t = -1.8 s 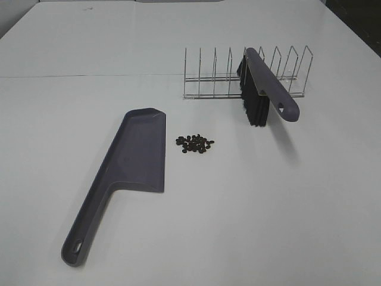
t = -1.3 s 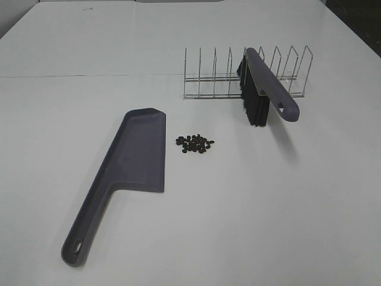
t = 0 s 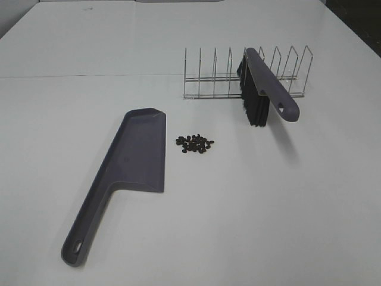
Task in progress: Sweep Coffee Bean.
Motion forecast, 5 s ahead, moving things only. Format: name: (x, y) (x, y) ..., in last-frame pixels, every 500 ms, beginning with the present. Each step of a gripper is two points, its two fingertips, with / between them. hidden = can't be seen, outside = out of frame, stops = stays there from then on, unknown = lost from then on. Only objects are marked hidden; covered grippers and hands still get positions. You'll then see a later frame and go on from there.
left gripper: outside outside outside outside outside outside (13, 159)/(31, 168) (55, 167)/(115, 176) (71, 186)/(120, 193) (87, 198)/(119, 204) (87, 198)/(107, 203)

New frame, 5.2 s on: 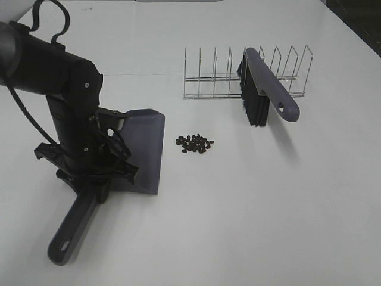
gray dustpan: (116, 173) (104, 141) (100, 141) (101, 140) (99, 142) (97, 142) (95, 142) (92, 141) (92, 152) (105, 161) (116, 164)
gray brush with black bristles: (264, 89) (264, 89) (264, 89) (264, 89) (264, 89) (264, 89) (263, 89) (263, 88) (282, 73) (310, 72) (322, 80)
left gripper: (82, 197)/(102, 203) (66, 166)/(88, 172) (62, 164)/(84, 170) (63, 163)/(85, 169) (61, 165)/(83, 172) (60, 165)/(82, 171) (57, 163)/(80, 169) (55, 162)/(78, 168) (53, 174)/(77, 180) (68, 185)/(91, 191) (81, 186)/(101, 193)
right gripper: outside outside outside (366, 55)/(378, 62) (273, 49)/(326, 55) (243, 92)/(285, 94) (248, 95)/(280, 95) (253, 98)/(274, 96) (270, 87)/(294, 84) (297, 92)/(321, 86) (310, 102)/(332, 96)

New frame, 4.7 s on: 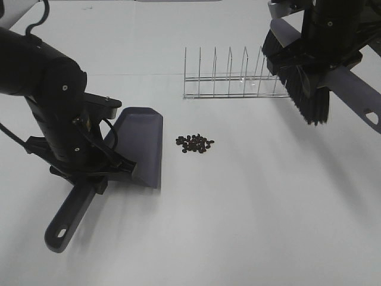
gray dustpan: (114, 166) (118, 162) (117, 162) (116, 163) (116, 163) (116, 163) (115, 163) (115, 163) (117, 163) (106, 158) (102, 156)
gray brush with black bristles: (319, 76) (325, 83) (284, 106) (240, 130) (209, 134) (182, 133) (158, 129) (185, 93) (239, 96) (254, 108) (244, 119)
pile of coffee beans: (194, 144) (194, 144) (194, 144) (194, 144) hidden hidden hidden (143, 147) (142, 146) (128, 141) (123, 140)
left gripper: (78, 188)/(100, 194) (84, 184)/(103, 192) (83, 184)/(102, 193) (82, 185)/(100, 194) (82, 185)/(100, 194) (82, 185)/(100, 194) (82, 185)/(100, 194) (82, 185)/(100, 195) (82, 187)/(102, 195) (72, 183)/(92, 191) (67, 182)/(87, 189)
right gripper: (308, 97)/(331, 91) (311, 105)/(333, 101) (273, 126)/(294, 121) (231, 148)/(251, 143) (202, 147)/(221, 145) (175, 141)/(194, 142) (150, 133)/(170, 135) (174, 106)/(195, 105) (229, 113)/(251, 108) (245, 125)/(266, 119) (236, 136)/(256, 130)

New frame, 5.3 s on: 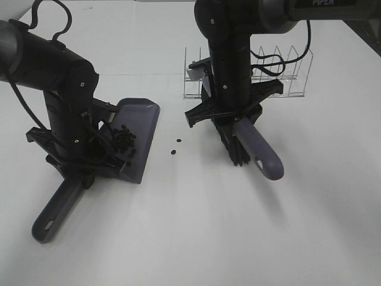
gray dustpan: (102, 156) (102, 156) (103, 156) (103, 155) (104, 156) (104, 157) (102, 160) (102, 163) (102, 163) (103, 165) (104, 168)
gray brush with black bristles: (236, 124) (199, 135) (151, 128) (155, 95) (223, 97) (304, 125) (311, 124) (296, 111) (283, 93) (280, 90) (279, 90)
pile of coffee beans: (124, 140) (124, 140) hidden (126, 140) (126, 140) (126, 142) (124, 144) (124, 145) (124, 146) (124, 148) (124, 150)
left gripper: (67, 182)/(87, 189) (67, 182)/(87, 189) (68, 181)/(88, 188) (68, 181)/(88, 187) (68, 181)/(88, 187) (68, 182)/(89, 189) (66, 185)/(86, 192) (67, 188)/(87, 195) (67, 189)/(87, 196) (67, 191)/(88, 198) (68, 194)/(90, 201)
right gripper: (229, 142)/(248, 136) (189, 148)/(209, 146) (143, 133)/(163, 135) (145, 101)/(168, 102) (214, 113)/(236, 109) (292, 139)/(316, 135) (299, 136)/(321, 132) (286, 122)/(307, 119) (274, 105)/(293, 102) (268, 88)/(295, 88) (263, 71)/(299, 75)

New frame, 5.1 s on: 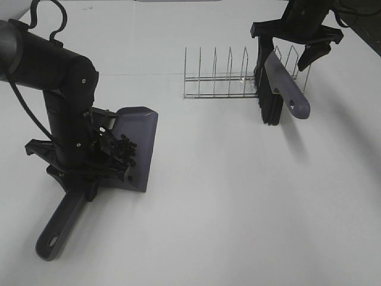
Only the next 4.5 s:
gray dustpan: (104, 169) (123, 155) (130, 151) stops
pile of coffee beans: (124, 150) (137, 139) (141, 135) stops
left gripper: (68, 195)/(90, 201) (91, 180)/(111, 185) (85, 173)/(121, 180) (40, 134)/(62, 141) (0, 95)/(1, 101) outside outside outside outside outside
right gripper: (262, 67)/(300, 71) (282, 67)/(331, 73) (318, 68)/(370, 74) outside outside outside outside outside outside outside

